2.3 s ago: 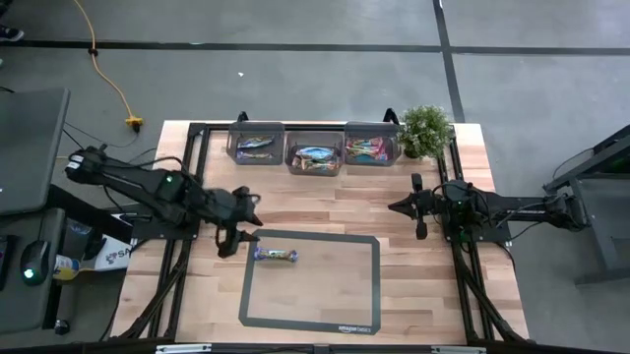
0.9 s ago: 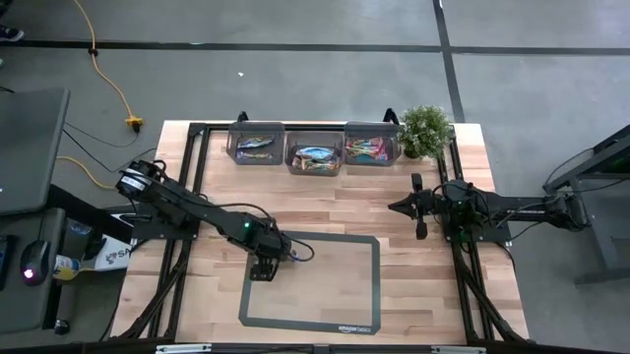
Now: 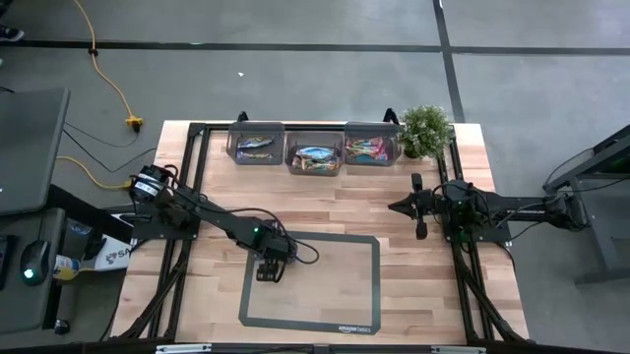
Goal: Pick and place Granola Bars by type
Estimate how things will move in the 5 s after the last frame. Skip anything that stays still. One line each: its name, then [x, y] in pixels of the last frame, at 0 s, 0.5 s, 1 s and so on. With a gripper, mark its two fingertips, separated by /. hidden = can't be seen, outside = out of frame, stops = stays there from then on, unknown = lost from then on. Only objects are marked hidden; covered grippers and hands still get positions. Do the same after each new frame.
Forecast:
blue wrapped granola bar: [276, 255] hidden hidden hidden hidden [313, 248] [277, 206] [232, 153] [209, 117] [221, 109] [233, 100]
robot's left gripper: [277, 247]/[276, 267] [277, 250]/[276, 265] [278, 253]/[277, 263] [277, 256]/[277, 260] [281, 259]/[281, 262] [306, 250]/[306, 253] [292, 195]/[292, 199] [233, 141]/[234, 145] [198, 111]/[201, 113] [185, 99]/[188, 101] [218, 93]/[221, 95]

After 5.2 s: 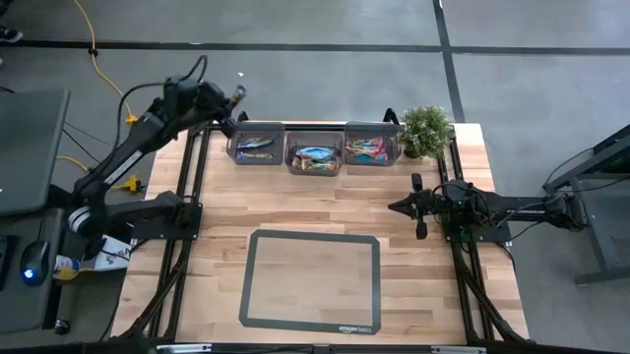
blue wrapped granola bar: [237, 96] [246, 122] [250, 134] [252, 144] [254, 151] [258, 155] stops
robot's left gripper: [234, 101]/[236, 103] [246, 128]/[247, 131] [252, 131]/[252, 134] [256, 142]/[256, 145] [257, 142]/[258, 150] [265, 154]/[268, 162] [266, 130]/[269, 139] [268, 136]/[268, 136] [281, 163]/[281, 163] [242, 172]/[242, 172] [230, 179]/[230, 179]

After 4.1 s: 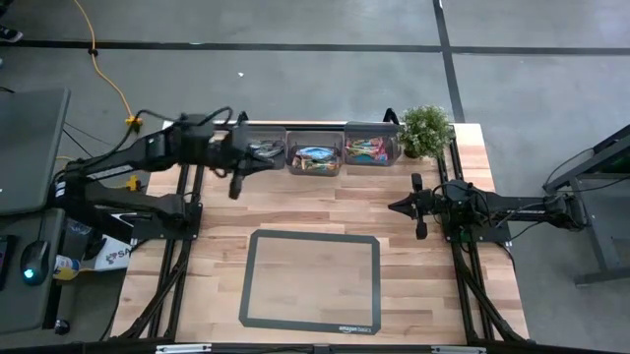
robot's left gripper: [273, 163]/[273, 163] [238, 172]/[238, 172] [231, 180]/[231, 180] [231, 181]/[231, 181] [240, 182]/[240, 182] [240, 174]/[240, 174] [245, 177]/[245, 177] [251, 191]/[251, 191] [251, 205]/[251, 205] stops

